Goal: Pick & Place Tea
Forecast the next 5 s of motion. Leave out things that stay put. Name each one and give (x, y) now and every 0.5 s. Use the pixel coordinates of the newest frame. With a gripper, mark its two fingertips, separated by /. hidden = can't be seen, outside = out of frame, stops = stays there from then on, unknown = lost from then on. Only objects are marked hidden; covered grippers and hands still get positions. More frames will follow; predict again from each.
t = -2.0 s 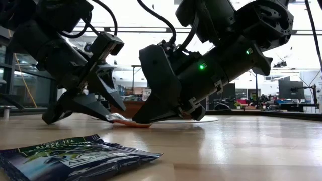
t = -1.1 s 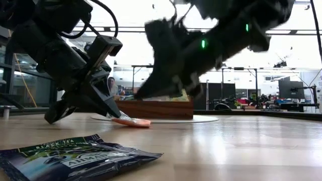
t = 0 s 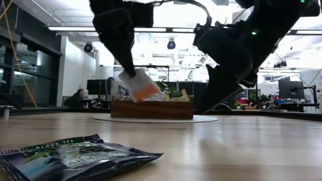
white and orange tea packet: (139, 85) (146, 73) (147, 76) (150, 86) (152, 93) (153, 96) (153, 100) stops
robot's left gripper: (131, 67)/(131, 67) (141, 57)/(141, 57) (143, 62)/(143, 62) (146, 78)/(146, 78) (148, 78)/(148, 78) (149, 83)/(148, 84) (153, 74)/(149, 81) (126, 56)/(123, 55) (85, 60)/(79, 50) (82, 54)/(72, 38) (81, 81)/(68, 67)
robot's right gripper: (199, 111)/(199, 111) (209, 109)/(209, 109) (207, 108)/(207, 108) (206, 106)/(206, 106) (206, 106)/(206, 106) (204, 105)/(204, 105) (205, 107)/(205, 107) (204, 90)/(204, 90) (166, 10)/(166, 10) (109, 14)/(109, 14) (105, 84)/(105, 84)

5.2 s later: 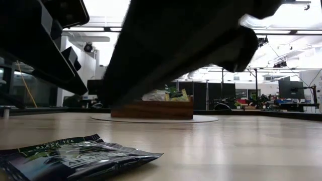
dark blue tea packet: (74, 157) (73, 156) (63, 153) (64, 149) (65, 142) (67, 138) (69, 134) (82, 125) (106, 100) (122, 66) (126, 73)
robot's left gripper: (82, 75)/(69, 58) (82, 73)/(69, 55) (59, 87)/(48, 65) (45, 93)/(47, 63) (29, 129)/(35, 97) (37, 115)/(41, 89) (36, 107)/(36, 106) (35, 110)/(35, 110) (97, 79)/(97, 79) (114, 55)/(114, 55) (120, 64)/(120, 64)
robot's right gripper: (108, 92)/(108, 92) (114, 146)/(114, 146) (112, 173)/(112, 173) (114, 164)/(114, 164) (108, 154)/(108, 154) (106, 151)/(106, 151) (106, 146)/(106, 146) (166, 61)/(166, 61) (235, 107)/(235, 107) (230, 135)/(230, 135) (225, 134)/(225, 134)

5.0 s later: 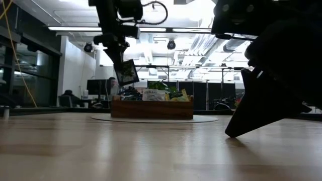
dark blue tea packet: (126, 73) (124, 95) (127, 102) stops
robot's left gripper: (120, 64)/(120, 64) (119, 85)/(119, 85) (120, 92)/(120, 92) (121, 86)/(118, 87) (118, 45)/(117, 43) (101, 44)/(98, 39) (104, 48)/(101, 43) (101, 57)/(100, 53) (99, 62)/(97, 58) (94, 36)/(89, 30) (92, 46)/(87, 40)
robot's right gripper: (225, 134)/(225, 134) (225, 134)/(225, 134) (225, 135)/(225, 134) (226, 135)/(226, 135) (222, 83)/(222, 83) (222, 24)/(222, 24) (239, 28)/(239, 28) (242, 48)/(242, 48) (243, 59)/(243, 59) stops

